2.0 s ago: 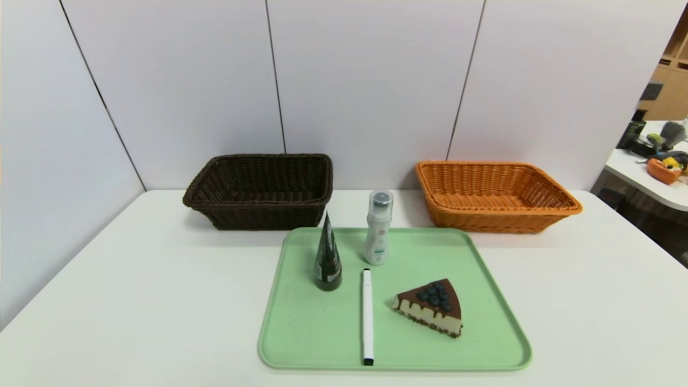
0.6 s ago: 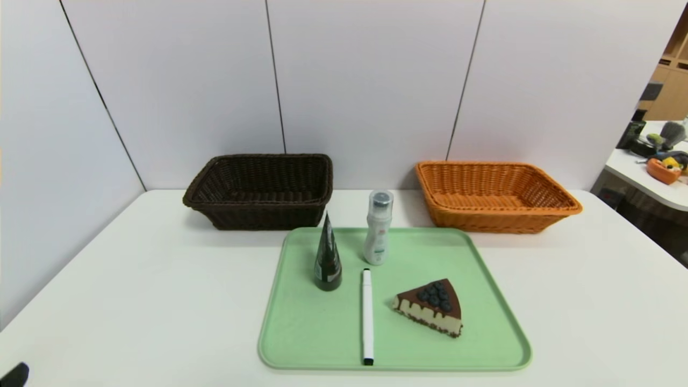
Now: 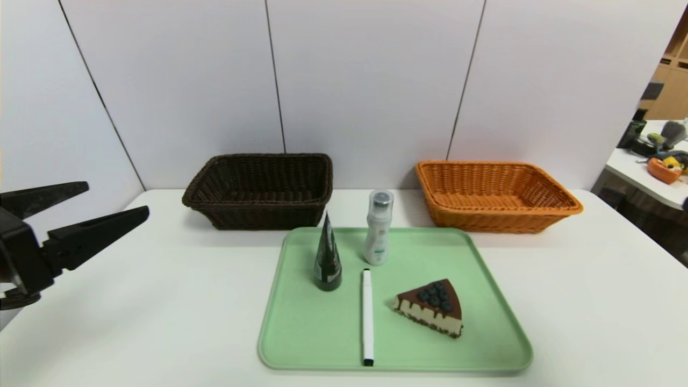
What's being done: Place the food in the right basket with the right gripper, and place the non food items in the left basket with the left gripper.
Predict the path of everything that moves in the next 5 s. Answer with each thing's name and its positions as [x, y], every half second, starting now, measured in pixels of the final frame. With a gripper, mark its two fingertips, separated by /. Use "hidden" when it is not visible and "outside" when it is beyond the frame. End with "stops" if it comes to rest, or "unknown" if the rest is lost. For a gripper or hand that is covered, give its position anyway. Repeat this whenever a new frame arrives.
robot's left gripper: [94, 191]/[149, 210] [173, 251]/[222, 275] [197, 263]/[246, 292] [202, 270]/[250, 303] [200, 276]/[248, 310] [194, 275]/[243, 310] [192, 279]/[241, 314] [192, 280]/[241, 315] stops
robot's right gripper: [665, 204]/outside [504, 225]/[553, 193] [487, 251]/[533, 214] [516, 273]/[551, 220] [550, 351]/[548, 266] [510, 330]/[497, 250] [485, 314]/[473, 245] [459, 311]/[449, 250] [452, 324]/[441, 265] [445, 339]/[435, 280] [442, 330]/[435, 292]

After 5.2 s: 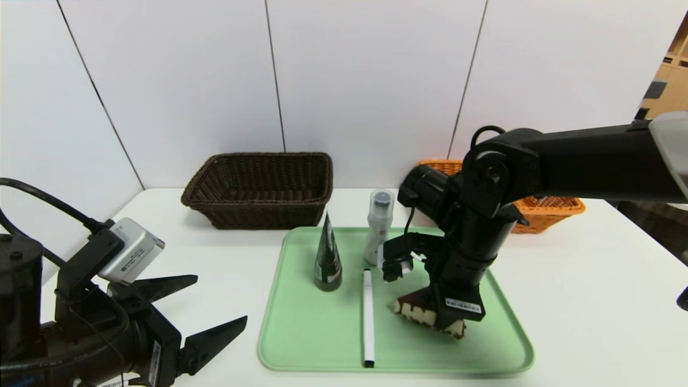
chocolate-topped cake slice: [432, 310] [447, 308] [472, 254] [492, 188] [505, 137] [498, 124] [489, 120] [486, 143] [482, 166] [478, 182] [477, 187]
robot's right gripper: [441, 324]/[436, 296] [457, 321]/[451, 292] [482, 276]/[478, 244] [501, 188]/[509, 158] [505, 147]/[521, 123] [498, 135]/[514, 115] [489, 138]/[501, 120] [487, 164]/[498, 148] [486, 178]/[495, 162] [482, 190]/[490, 174] [479, 194]/[487, 179]

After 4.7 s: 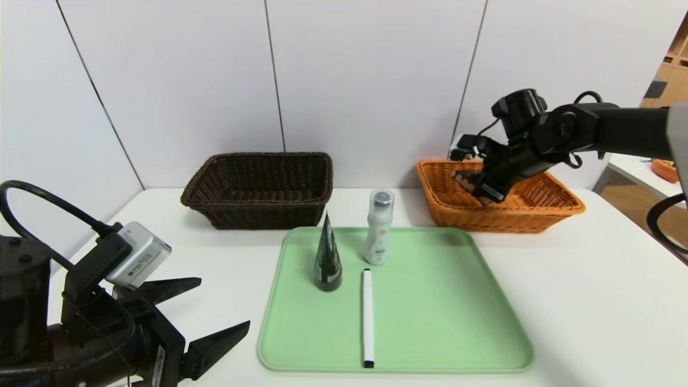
robot's left gripper: [200, 285]/[247, 324] [199, 288]/[246, 327] [200, 288]/[247, 328] [200, 288]/[247, 327] [200, 290]/[246, 329] [198, 290]/[245, 329] [196, 291]/[243, 332] [191, 294]/[238, 335] [187, 300]/[234, 343] stops
robot's right gripper: [480, 193]/[488, 177] [479, 195]/[487, 180] [477, 197]/[488, 177] [477, 198]/[493, 170] [490, 187]/[509, 151] [518, 173]/[543, 125] [567, 197]/[599, 129] [562, 258]/[598, 184] [533, 238]/[589, 174] [535, 232]/[600, 190] [543, 253]/[607, 219]

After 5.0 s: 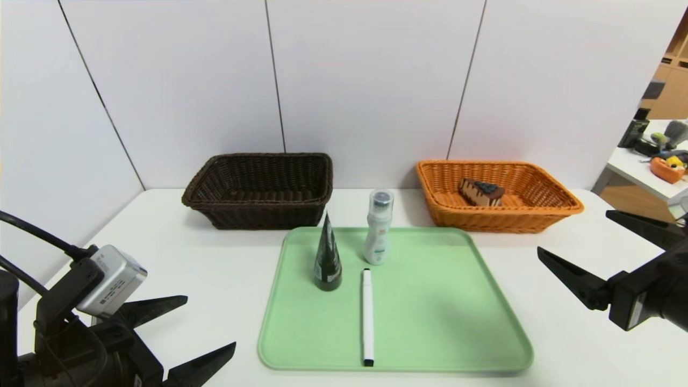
robot's left gripper: [186, 303]/[233, 345] [184, 304]/[231, 347] [182, 308]/[228, 350] [205, 283]/[255, 313] [250, 274]/[304, 299] [272, 279]/[329, 302] [284, 278]/[340, 298] [298, 275]/[353, 292] [303, 268]/[356, 283] [304, 258]/[355, 271] [304, 252]/[354, 264]
robot's right gripper: [543, 253]/[607, 219] [547, 259]/[611, 228] [536, 260]/[598, 227] [534, 266]/[595, 233] [536, 277]/[596, 242] [540, 279]/[600, 243] [541, 281]/[602, 245] [542, 287]/[602, 250] [546, 292]/[607, 254] [546, 294]/[606, 256] [545, 299]/[605, 259]

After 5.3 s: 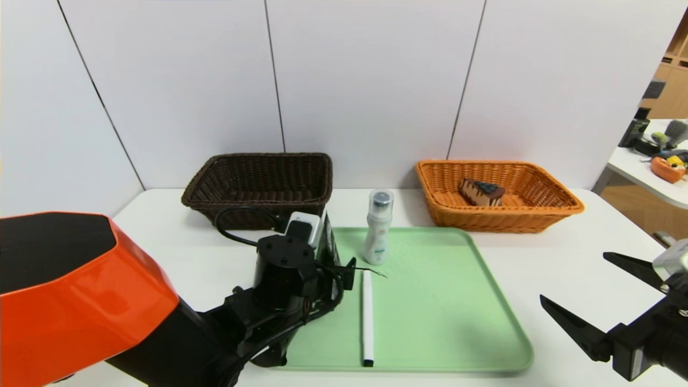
black cosmetic tube: [328, 258] [326, 255] [324, 253] [323, 249] [320, 246] [316, 237] [309, 211] [298, 167] [275, 118] [277, 125] [275, 151]
robot's left gripper: [305, 249]/[354, 260] [309, 247]/[349, 257] [322, 249]/[336, 252] [321, 244]/[335, 248] [319, 235]/[333, 239] [314, 226]/[329, 230] [308, 206]/[324, 211] [299, 166]/[315, 169] [280, 125]/[295, 127] [281, 131]/[293, 133] [278, 155]/[290, 158]
robot's right gripper: [545, 300]/[604, 260] [544, 303]/[603, 262] [543, 303]/[602, 262] [542, 304]/[600, 263] [542, 305]/[600, 263] [543, 307]/[601, 265] [544, 312]/[601, 269] [545, 316]/[602, 271] [544, 321]/[601, 275] [542, 326]/[597, 279] [541, 329]/[596, 281]

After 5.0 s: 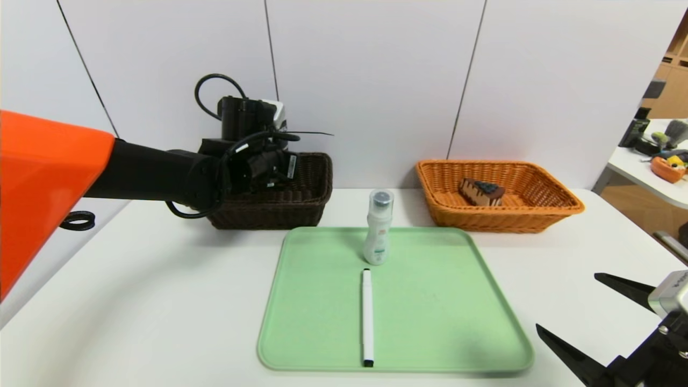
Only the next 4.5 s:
black cosmetic tube: [275, 151] [273, 163] [270, 176] [268, 185] [268, 187] [268, 187] hidden hidden hidden [268, 187]
robot's left gripper: [278, 155]/[290, 158] [275, 175]/[286, 177] [274, 186]/[285, 188] [270, 181]/[289, 185] [263, 152]/[297, 159] [256, 137]/[301, 146] [254, 147]/[307, 160] [272, 191]/[330, 214] [292, 213]/[351, 240] [315, 222]/[373, 246]
robot's right gripper: [541, 329]/[596, 281] [540, 330]/[595, 281] [541, 333]/[595, 284] [541, 337]/[594, 288] [539, 340]/[592, 289] [539, 344]/[591, 291] [539, 349]/[591, 296] stops

